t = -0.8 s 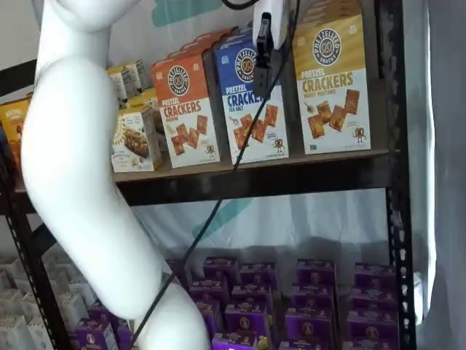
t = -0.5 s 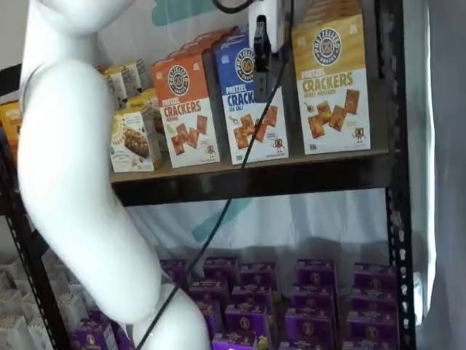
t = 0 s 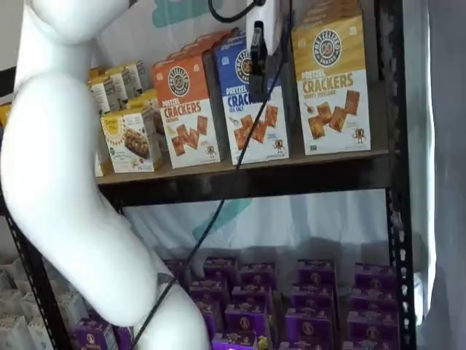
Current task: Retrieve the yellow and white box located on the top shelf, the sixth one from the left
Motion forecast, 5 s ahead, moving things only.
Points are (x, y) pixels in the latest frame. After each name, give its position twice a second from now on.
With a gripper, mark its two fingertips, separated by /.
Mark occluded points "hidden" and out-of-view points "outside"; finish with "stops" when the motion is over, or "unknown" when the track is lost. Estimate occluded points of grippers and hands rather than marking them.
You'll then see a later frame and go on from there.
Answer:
gripper: (258, 98)/(267, 77) (268, 82)/(278, 49) (278, 65)/(288, 28) (287, 48)/(297, 11) (289, 45)/(298, 11) (292, 43)/(300, 11) (299, 37)/(305, 7) (303, 42)/(308, 14) (305, 49)/(309, 21) (310, 52)/(313, 27) (310, 53)/(313, 30)

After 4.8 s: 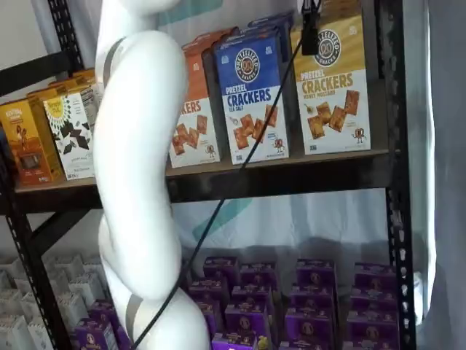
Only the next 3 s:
yellow and white pretzel crackers box: (331, 87) (331, 87) (331, 88) (329, 88) (323, 89) (313, 95) (306, 101)
gripper: (310, 51)/(313, 29) (311, 56)/(314, 34) (311, 57)/(313, 38) (309, 56)/(311, 39) (304, 51)/(307, 35) (293, 52)/(297, 36) (280, 64)/(286, 48)

